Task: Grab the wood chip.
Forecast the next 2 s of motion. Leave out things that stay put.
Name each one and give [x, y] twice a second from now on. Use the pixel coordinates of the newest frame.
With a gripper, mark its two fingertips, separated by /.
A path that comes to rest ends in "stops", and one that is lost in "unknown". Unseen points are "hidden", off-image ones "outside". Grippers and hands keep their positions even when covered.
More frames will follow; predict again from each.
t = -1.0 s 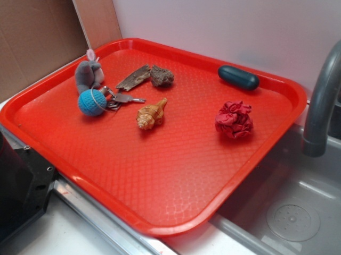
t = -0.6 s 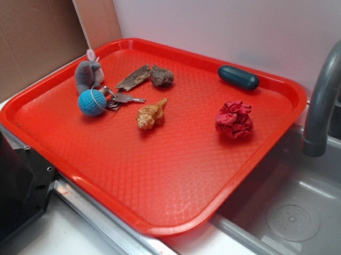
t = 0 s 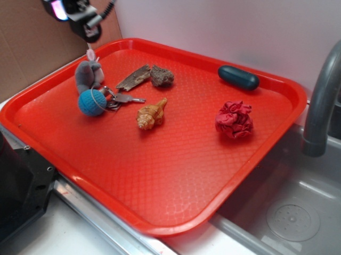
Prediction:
wood chip: [134, 78] [134, 78] [134, 78] [131, 81] [117, 73]
brown rock: [161, 76] [161, 76] [164, 75] [174, 71] [175, 70]
robot's right gripper: [66, 23]/[90, 38] [115, 55]/[133, 71] [133, 71]/[149, 85] [145, 73]/[158, 84] [135, 76]/[144, 83]

